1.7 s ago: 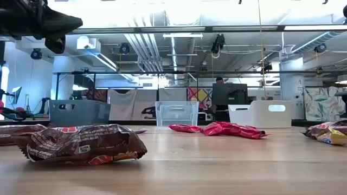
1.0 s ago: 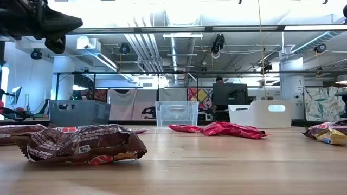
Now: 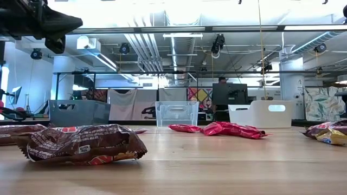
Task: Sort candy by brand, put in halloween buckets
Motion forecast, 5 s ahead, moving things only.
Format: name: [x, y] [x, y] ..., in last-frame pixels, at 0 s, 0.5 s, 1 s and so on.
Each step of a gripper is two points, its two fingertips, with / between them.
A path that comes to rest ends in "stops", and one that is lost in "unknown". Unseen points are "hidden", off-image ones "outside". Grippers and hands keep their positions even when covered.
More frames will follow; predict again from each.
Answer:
robot's left gripper: [81, 23]/[81, 23] [81, 23]/[81, 23] [81, 23]/[81, 23] [81, 23]/[81, 23] [80, 6]/[80, 6] [79, 0]/[79, 0] outside [89, 41]/[89, 41] [75, 97]/[74, 97] [84, 114]/[78, 115] [84, 128]/[78, 131]
robot's right gripper: outside outside outside outside outside outside/[278, 2] outside/[266, 21] outside/[261, 19] outside/[258, 15] outside/[256, 18] [264, 5]/[256, 25]

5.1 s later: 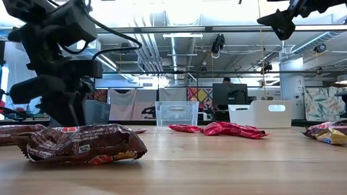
small red candy: hidden hidden [103, 74] [95, 80] [86, 88] hidden hidden hidden hidden hidden hidden
robot's left gripper: [83, 130]/[77, 133] [80, 133]/[78, 135] [92, 105]/[92, 106] [97, 69]/[97, 69] [85, 90]/[86, 90] [83, 90]/[87, 90] [104, 57]/[106, 55] [99, 35]/[98, 32] [93, 38]/[92, 34] stops
robot's right gripper: [264, 6]/[256, 26] [263, 8]/[255, 27] [263, 8]/[255, 27] [262, 6]/[254, 25] [262, 6]/[254, 26] [262, 6]/[254, 26] [245, 10]/[243, 30] [217, 44]/[225, 57] [196, 87]/[208, 92] [179, 125]/[191, 124] [180, 133]/[187, 132]

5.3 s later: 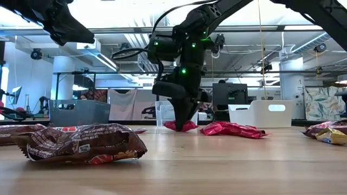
red candy packet: [181, 126] [168, 82] [175, 83] [176, 121] stops
robot's left gripper: [94, 41]/[94, 38] [96, 40]/[96, 36] [97, 39]/[96, 36] [97, 40]/[97, 36] [107, 68]/[107, 66] [111, 90]/[111, 91] [116, 108]/[112, 109] [120, 122]/[117, 124] [119, 124]/[116, 126] [121, 128]/[119, 130] [119, 126]/[119, 126]
robot's right gripper: [180, 130]/[181, 130] [167, 83]/[168, 84] [178, 81]/[180, 81] [176, 81]/[182, 81] [168, 52]/[174, 55] [186, 25]/[192, 30] [199, 32]/[204, 38] [203, 35]/[207, 41] [207, 42]/[212, 46] [209, 45]/[214, 50] [209, 45]/[214, 50]

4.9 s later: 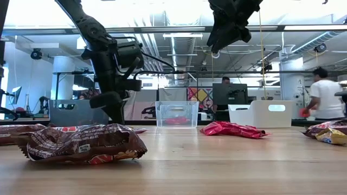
robot's left gripper: [121, 128]/[121, 128] [118, 88]/[118, 88] [90, 83]/[90, 83] [85, 91]/[87, 91] [103, 63]/[104, 61] [99, 43]/[97, 40] [102, 56]/[100, 54] [108, 51]/[106, 50] [108, 54]/[106, 53] [110, 52]/[107, 51] [111, 50]/[109, 49]
robot's right gripper: [209, 45]/[214, 50] [209, 45]/[214, 50] [207, 44]/[212, 49] [205, 42]/[210, 47] [195, 38]/[198, 44] [168, 64]/[170, 66] [207, 99]/[211, 100] [218, 99]/[229, 102] [296, 94]/[303, 92] outside/[340, 103] outside/[329, 135]

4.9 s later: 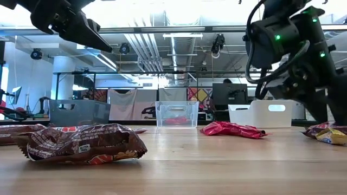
brown candy packet: [332, 128] [325, 128] [279, 95] hidden hidden hidden hidden hidden hidden hidden hidden
small purple candy: [134, 131] [134, 131] [134, 131] [134, 131] [134, 131] [134, 131] [134, 131] [134, 131] [134, 131] [135, 130] [128, 123]
robot's left gripper: [111, 50]/[109, 49] [112, 48]/[110, 48] [115, 44]/[112, 44] [115, 44]/[113, 43] [115, 44]/[113, 43] [114, 45]/[113, 43] [114, 62]/[113, 60] [128, 99]/[128, 99] [131, 125]/[133, 131] [133, 131]/[133, 131] [136, 107]/[136, 107]
robot's right gripper: outside/[332, 130] [335, 138]/[327, 136] [279, 100]/[278, 100] [238, 81]/[239, 81] [248, 94]/[251, 93] [245, 94]/[252, 93] [228, 63]/[232, 63] [211, 45]/[213, 47] [213, 55]/[216, 58] [212, 54]/[215, 56] [214, 57]/[217, 60]

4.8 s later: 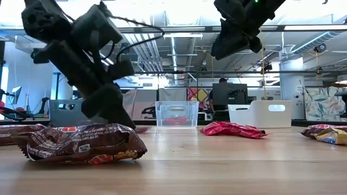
small purple candy: [136, 129] [115, 112] [94, 95] hidden hidden hidden hidden hidden hidden hidden hidden
red candy packet: [222, 127] [222, 127] [222, 127] [222, 127] [222, 127] [222, 127] [222, 127] [222, 127] [221, 127] [207, 112] [193, 98]
robot's left gripper: [134, 126]/[134, 126] [126, 75]/[126, 75] [95, 78]/[95, 78] [82, 90]/[82, 90] [83, 88]/[87, 89] [108, 55]/[109, 52] [110, 46]/[110, 43] [109, 48]/[110, 45] [108, 56]/[108, 54] [109, 55]/[109, 53] [111, 53]/[111, 50]
robot's right gripper: [213, 56]/[216, 58] [214, 58]/[217, 61] [213, 57]/[216, 59] [212, 56]/[216, 59] [212, 56]/[217, 59] [209, 46]/[212, 50] [225, 85]/[230, 86] [214, 114]/[227, 114] [213, 131]/[225, 129] [214, 132]/[218, 132] [194, 90]/[197, 90]

